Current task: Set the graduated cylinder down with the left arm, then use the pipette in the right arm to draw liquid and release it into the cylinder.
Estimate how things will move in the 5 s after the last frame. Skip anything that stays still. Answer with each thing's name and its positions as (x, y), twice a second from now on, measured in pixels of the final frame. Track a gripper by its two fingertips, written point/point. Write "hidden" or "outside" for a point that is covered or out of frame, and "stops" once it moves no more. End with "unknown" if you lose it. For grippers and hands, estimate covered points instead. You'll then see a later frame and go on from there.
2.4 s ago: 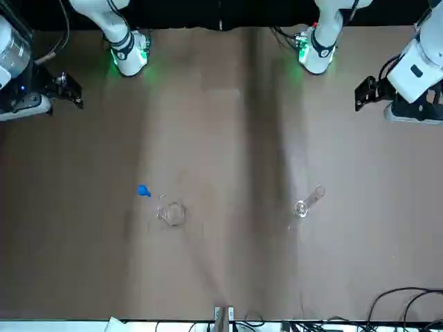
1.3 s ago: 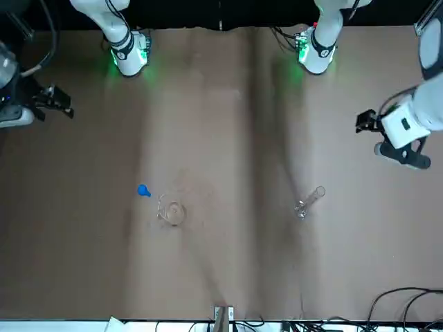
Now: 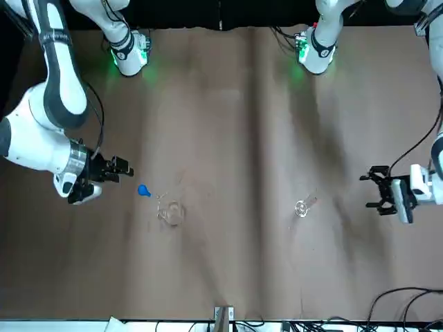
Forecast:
glass graduated cylinder: (309, 202) (309, 202) (309, 202) (309, 202) (309, 202) (309, 202) (309, 202) (309, 202) (308, 201) (304, 202) (295, 204)
left gripper: (132, 176)/(132, 170) (140, 184)/(140, 179) (145, 188)/(146, 182) (149, 189)/(149, 183) (148, 190)/(148, 184) (147, 190)/(147, 185) (146, 190)/(146, 185) (145, 189)/(145, 184) (143, 188)/(143, 183) (143, 187)/(143, 182) (146, 185)/(146, 180)
right gripper: (366, 205)/(360, 178) (343, 211)/(340, 183) (325, 208)/(325, 181) (312, 208)/(311, 181) (306, 214)/(305, 187) (303, 217)/(302, 191) (302, 216)/(301, 195) (299, 212)/(298, 199) (297, 210)/(296, 201) (292, 212)/(292, 203) (285, 215)/(284, 206)

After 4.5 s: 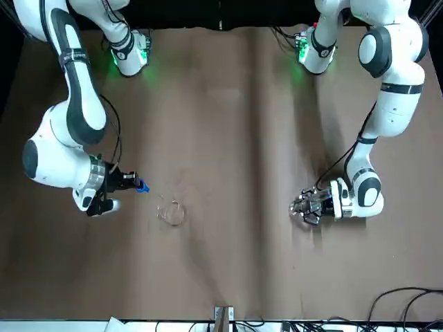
glass graduated cylinder: (304, 202) (295, 205) (272, 203) (249, 202) (238, 200) (233, 196) stops
right gripper: (292, 212)/(291, 203) (284, 216)/(284, 206) (263, 214)/(262, 205) (241, 213)/(239, 204) (231, 210)/(230, 201) (226, 206)/(225, 196) (224, 208)/(224, 190) (231, 218)/(229, 192) (248, 225)/(244, 198) (272, 228)/(268, 199) (298, 216)/(294, 190)

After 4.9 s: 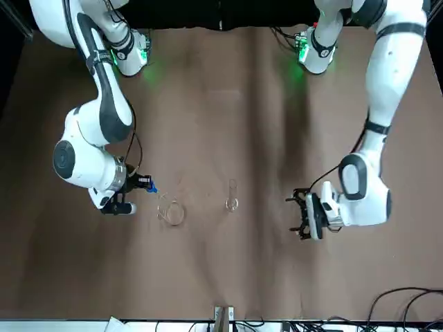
glass pipette with blue bulb: (160, 197) (159, 196) (158, 194) (156, 191) (154, 188) (152, 184) (154, 180) (159, 174) (168, 168) (179, 163) (189, 161)
left gripper: (151, 187)/(151, 182) (149, 187)/(149, 181) (147, 186)/(147, 181) (143, 183)/(143, 177) (140, 179)/(140, 174) (137, 176)/(137, 171) (138, 172)/(138, 166) (143, 167)/(143, 161) (151, 162)/(151, 156) (161, 156)/(161, 150) (171, 153)/(171, 147)
right gripper: (290, 230)/(286, 200) (319, 179)/(317, 161) (347, 128)/(348, 122) (353, 122)/(353, 116) (358, 116)/(359, 110) (363, 111)/(363, 105) (361, 117)/(361, 110) (358, 123)/(358, 117) (359, 128)/(358, 122) stops

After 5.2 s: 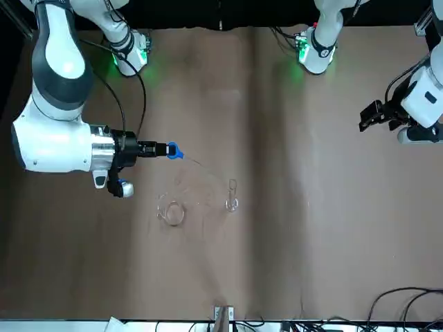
glass pipette with blue bulb: (193, 161) (196, 160) (206, 160) (207, 161) (207, 161) (208, 162) (209, 163) (211, 163) (213, 162) (213, 162) (208, 163)
left gripper: (175, 153)/(175, 147) (178, 151)/(179, 145) (190, 149)/(191, 143) (191, 150)/(192, 143) (191, 150)/(193, 144) (193, 151)/(194, 144) (194, 151)/(196, 145) (198, 151)/(199, 145) (198, 151)/(199, 145) (196, 151)/(197, 145) (190, 152)/(192, 146)

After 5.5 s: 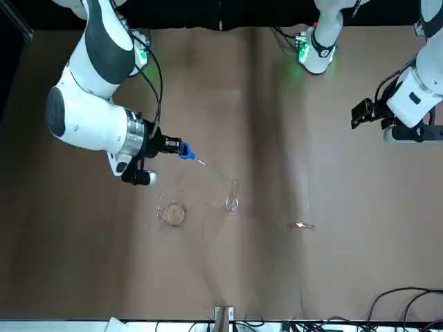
glass pipette with blue bulb: (203, 163) (177, 175) (150, 187) (149, 189) (147, 191) (152, 194) (156, 197) (160, 200) (157, 200) stops
left gripper: (185, 153)/(186, 147) (159, 165)/(161, 159) (134, 177)/(135, 171) (133, 180)/(134, 174) (133, 183)/(134, 178) (140, 186)/(140, 181) (147, 189)/(147, 184) (152, 192)/(152, 186) (152, 193)/(152, 184) (150, 190)/(150, 180) (147, 185)/(147, 176)
right gripper: (352, 129)/(352, 122) (352, 128)/(351, 121) (351, 127)/(350, 120) (350, 137)/(349, 130) (350, 147)/(348, 140) (349, 149)/(347, 142) (348, 151)/(347, 144) (347, 151)/(346, 145) (347, 147)/(346, 141) stops

